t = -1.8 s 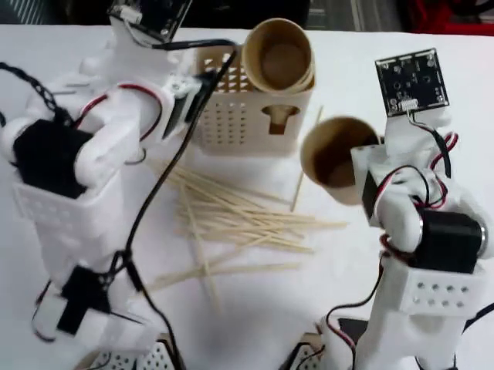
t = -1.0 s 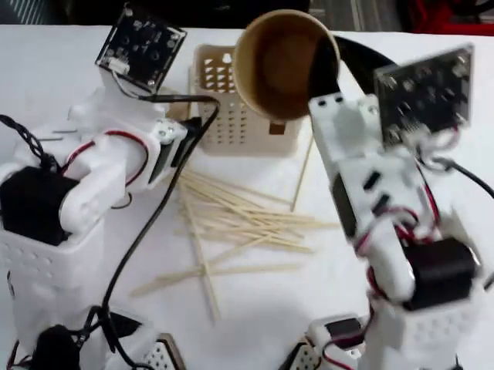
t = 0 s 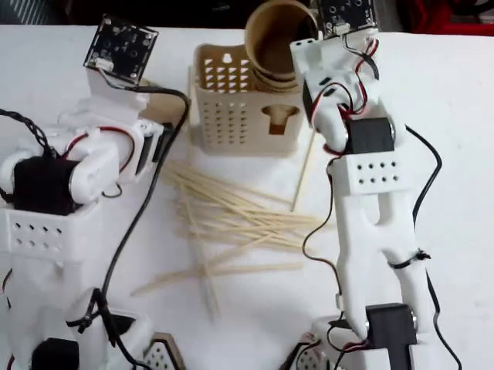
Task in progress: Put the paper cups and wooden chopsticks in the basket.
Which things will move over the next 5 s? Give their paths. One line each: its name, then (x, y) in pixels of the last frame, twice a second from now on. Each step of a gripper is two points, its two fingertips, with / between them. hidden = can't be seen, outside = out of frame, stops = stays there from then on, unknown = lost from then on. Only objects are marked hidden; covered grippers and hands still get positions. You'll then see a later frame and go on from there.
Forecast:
brown paper cup: (281, 41) (282, 48) (282, 56) stops
left gripper: (167, 128)/(147, 117) (156, 116)/(129, 106) (146, 104)/(111, 94) (147, 102)/(111, 90) (156, 107)/(124, 90) (165, 113)/(136, 91) (158, 106)/(129, 88) (155, 96)/(122, 85) (161, 102)/(129, 85) (162, 99)/(135, 80) (150, 96)/(120, 82)
right gripper: (306, 19)/(316, 18) (296, 68)/(311, 65) (285, 116)/(306, 111) (282, 140)/(304, 135) (284, 148)/(304, 144) (286, 156)/(304, 153) stops

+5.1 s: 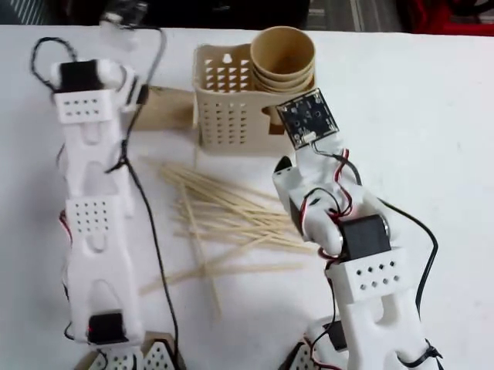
brown paper cup: (158, 109) (161, 106) (157, 82) (140, 58) (156, 46) (194, 42) (233, 39) (258, 34) (265, 33) (267, 32) (284, 48)
left gripper: (147, 96)/(116, 83) (168, 108)/(137, 97) (164, 97)/(142, 86) (144, 71)/(121, 59) (157, 60)/(135, 46) (193, 59)/(172, 44) (228, 59)/(209, 41) (253, 58)/(233, 38) (267, 55)/(244, 34) (283, 48)/(256, 26) (307, 65)/(281, 37)
right gripper: (286, 156)/(304, 153) (286, 159)/(303, 154) (286, 159)/(303, 154) (286, 159)/(303, 154) (297, 153)/(314, 149) (317, 143)/(333, 141) (337, 133)/(352, 133) (345, 129)/(359, 129) stops

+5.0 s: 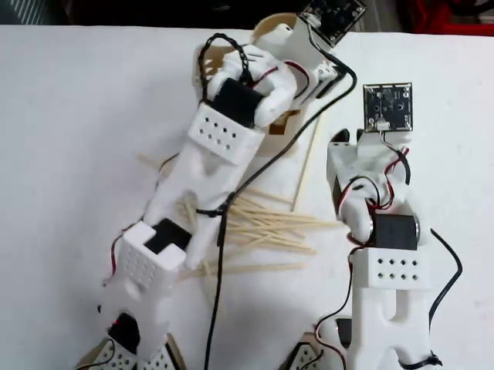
brown paper cup: (284, 48) (283, 52) (283, 53) (283, 59) (286, 61) (288, 62) (285, 61) stops
left gripper: (307, 65)/(281, 37) (296, 40)/(261, 11) (278, 30)/(260, 16) (287, 51)/(273, 42) (293, 68)/(283, 60) (299, 68)/(289, 60) (274, 44)/(261, 32) (179, 43)/(165, 31) (72, 67)/(56, 62) (35, 132)/(20, 130) (76, 197)/(63, 195)
right gripper: (345, 129)/(359, 129) (345, 129)/(359, 129) (345, 129)/(359, 129) (345, 129)/(359, 129) (345, 129)/(359, 129) (345, 129)/(359, 129) (345, 129)/(359, 129) (343, 131)/(357, 131) (312, 155)/(328, 148) (242, 208)/(259, 185) (212, 221)/(229, 190)

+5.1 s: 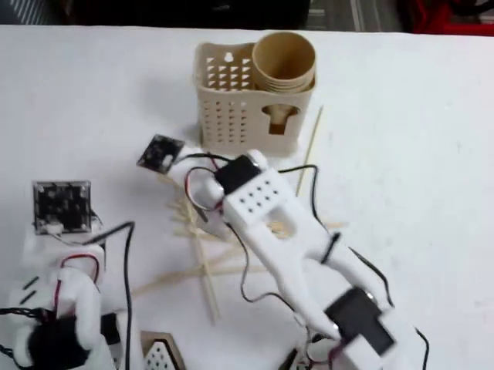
wooden chopstick: (207, 193) (207, 193) (210, 195) (220, 203) (222, 193) (224, 179) (224, 99) (216, 54) (213, 62) (211, 70) (209, 77)
wooden chopstick: (225, 202) (225, 202) (225, 202) (230, 208) (230, 197) (230, 183) (230, 105) (224, 59) (228, 64) (232, 70) (234, 74)
wooden chopstick: (241, 211) (241, 211) (241, 213) (219, 222) stops
wooden chopstick: (275, 227) (275, 227) (278, 224) (270, 234) (266, 231) hidden (233, 230) (249, 225) (264, 222) (278, 219) (289, 217)
wooden chopstick: (201, 251) (201, 251) (201, 251) (193, 279) stops
wooden chopstick: (201, 267) (201, 267) (201, 267) (201, 284) stops
left gripper: (88, 210)/(76, 208) (88, 225)/(77, 225) stops
right gripper: (208, 222)/(225, 190) (211, 225)/(228, 193) (215, 219)/(227, 197) (218, 208)/(222, 200) (211, 190)/(217, 183) (201, 162)/(208, 155) (208, 80)/(225, 75) (215, 5)/(229, 2) (224, 14)/(242, 11) (234, 24)/(255, 21) (245, 43)/(270, 39)

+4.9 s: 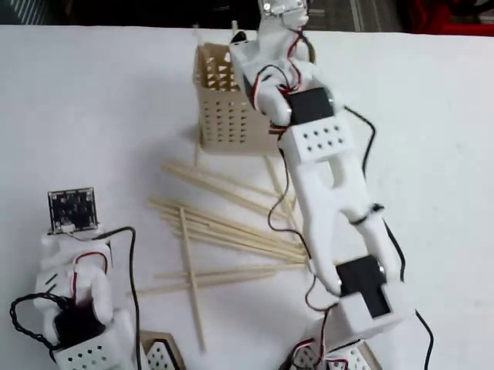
wooden chopstick: (219, 222) (219, 222) (219, 222) (219, 222) (219, 222) (219, 220) (221, 224) (209, 158) (196, 92) (206, 42) (218, 27)
wooden chopstick: (241, 244) (241, 244) (241, 244) (241, 244) (241, 244) (241, 240) (239, 251) (239, 254) stops
right gripper: (242, 32)/(266, 29) (260, 86)/(286, 80) (248, 158)/(272, 144) (221, 228)/(239, 205) (216, 245)/(230, 220) (215, 230)/(225, 211) (216, 226)/(221, 219) (206, 169)/(216, 162) (195, 112)/(210, 105) (206, 45)/(222, 41) (215, 2)/(228, 0)

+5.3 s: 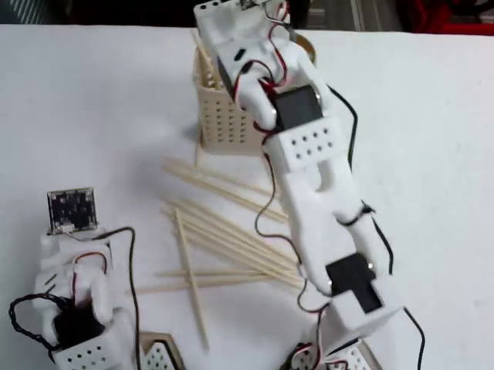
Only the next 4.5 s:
wooden chopstick: (215, 39) (216, 51) (216, 70) (216, 77) stops
wooden chopstick: (192, 278) (192, 278) (192, 278) (192, 278) (192, 278) (192, 278) (192, 278) (192, 278) (192, 278) (181, 286)
left gripper: (89, 224)/(78, 224) (89, 224)/(78, 224) (89, 224)/(78, 224) (89, 224)/(78, 224) (101, 200)/(91, 199) (147, 204)/(139, 191) (209, 236)/(204, 204) (237, 247)/(233, 211) (240, 245)/(237, 212) (241, 238)/(239, 224)
right gripper: (205, 3)/(219, 0) (204, 23)/(218, 20) (224, 58)/(249, 50) (275, 103)/(305, 96) (328, 162)/(357, 159) (353, 195)/(379, 197) (368, 208)/(392, 214) (374, 213)/(397, 221) stops

